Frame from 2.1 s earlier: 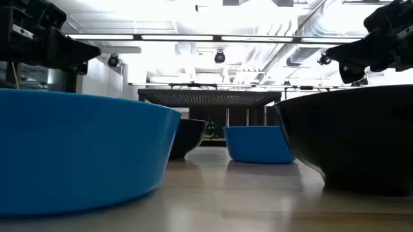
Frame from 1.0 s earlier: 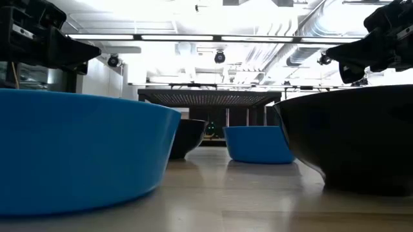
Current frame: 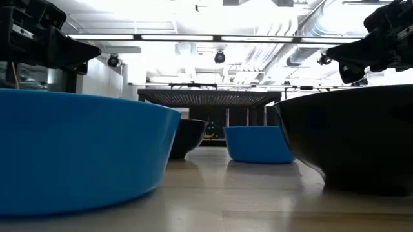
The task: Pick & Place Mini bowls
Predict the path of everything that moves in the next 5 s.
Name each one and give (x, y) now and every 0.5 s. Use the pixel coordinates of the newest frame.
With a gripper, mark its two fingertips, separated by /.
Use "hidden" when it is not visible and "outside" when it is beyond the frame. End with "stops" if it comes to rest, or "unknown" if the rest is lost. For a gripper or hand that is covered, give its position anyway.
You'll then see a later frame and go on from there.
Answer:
robot's right gripper: (326, 55)/(326, 55) (326, 55)/(326, 55) (326, 55)/(326, 55) (326, 55)/(326, 55) (326, 55)/(326, 55) (326, 55)/(326, 55) (326, 55)/(326, 55) (326, 33)/(326, 33) (316, 26)/(316, 26) (321, 48)/(321, 48) (363, 86)/(363, 86)

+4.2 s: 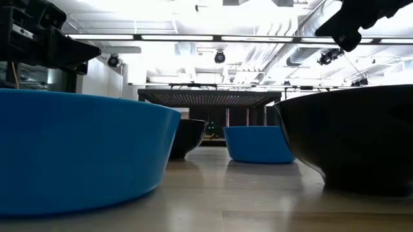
black mini bowl: hidden hidden hidden hidden hidden hidden hidden hidden (290, 50) (279, 54) (265, 60)
robot's right gripper: (314, 37)/(314, 37) (330, 66)/(330, 66) (382, 92)/(383, 93) (406, 107)/outside outside outside outside (391, 110)/(391, 110) (316, 57)/(316, 57) (285, 42)/(285, 42) (265, 46)/(265, 46)

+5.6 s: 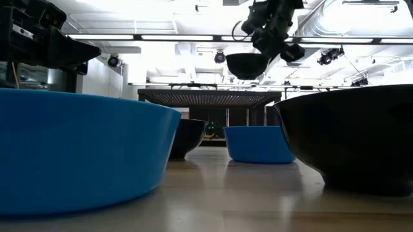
black mini bowl: (248, 66) (246, 75) (243, 81) (240, 84) stops
robot's right gripper: (264, 66)/(264, 66) (263, 76)/(263, 76) (260, 80)/(260, 80) (258, 85)/(258, 85) (257, 84)/(259, 85) (255, 82)/(261, 86) (271, 69)/(279, 74) (318, 46)/(326, 50) outside outside outside

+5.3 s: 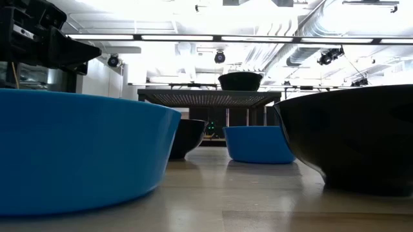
blue mini bowl: hidden hidden hidden hidden hidden (356, 28) (326, 26) (304, 29) (302, 36) (299, 43) (299, 45)
robot's left gripper: (99, 51)/(99, 51) (99, 51)/(99, 51) (99, 51)/(99, 51) (99, 52)/(99, 52) (105, 55)/(105, 55) (108, 61)/(108, 61) (106, 57)/(101, 55) (111, 14)/(105, 15) outside outside outside/(249, 1)
robot's right gripper: outside outside outside outside outside (407, 42)/(407, 42) (361, 48)/(361, 48) (318, 54)/(318, 54) (305, 54)/(305, 54) (321, 64)/(321, 64) (331, 62)/(331, 62)

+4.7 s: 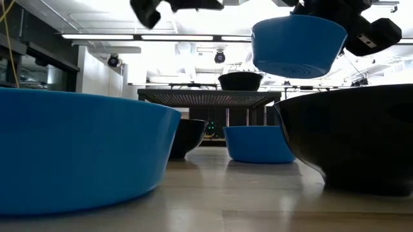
blue mini bowl: (298, 46) (299, 45) (300, 44) (303, 46) (307, 52) (312, 58) (315, 65) (325, 72) (347, 76) (326, 60) (300, 43)
robot's left gripper: outside/(225, 6) outside/(258, 8) (254, 13)/(243, 26) (260, 21)/(249, 34) (259, 21)/(248, 34) (259, 21)/(250, 31) (260, 21)/(257, 21) (265, 26)/(269, 19) (272, 29)/(280, 20) (274, 21)/(283, 12) (268, 23)/(277, 16)
robot's right gripper: (324, 64)/(324, 64) (329, 63)/(329, 63) (321, 63)/(321, 63) (325, 64)/(325, 64) (333, 62)/(333, 62) (335, 69)/(335, 69) (331, 75)/(331, 75) (340, 81)/(340, 81) (363, 74)/(363, 74) (336, 56)/(336, 56) (315, 44)/(315, 44)

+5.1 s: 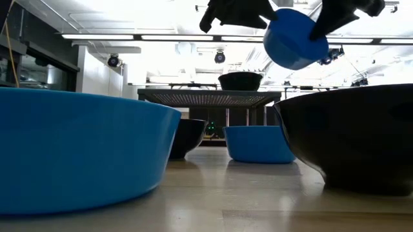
blue mini bowl: (296, 39) (288, 37) (282, 35) (278, 34) (275, 33) (270, 35) (237, 42) (192, 39) (189, 58) (185, 76) (186, 75)
robot's left gripper: (267, 24)/(275, 17) (260, 26)/(268, 21) (250, 27)/(259, 23) (247, 31)/(254, 28) (248, 33)/(249, 33) (248, 36)/(248, 36) (224, 43)/(224, 43) (189, 44)/(189, 44) (182, 60)/(182, 60) (185, 80)/(185, 80) (188, 79)/(188, 79)
robot's right gripper: (310, 39)/(310, 39) (304, 33)/(304, 33) (301, 33)/(301, 33) (296, 30)/(296, 30) (296, 29)/(296, 30) (296, 8)/(302, 21) outside/(330, 9) (342, 4)/(348, 24) (343, 5)/(352, 27) (334, 4)/(345, 25) (333, 4)/(344, 25)

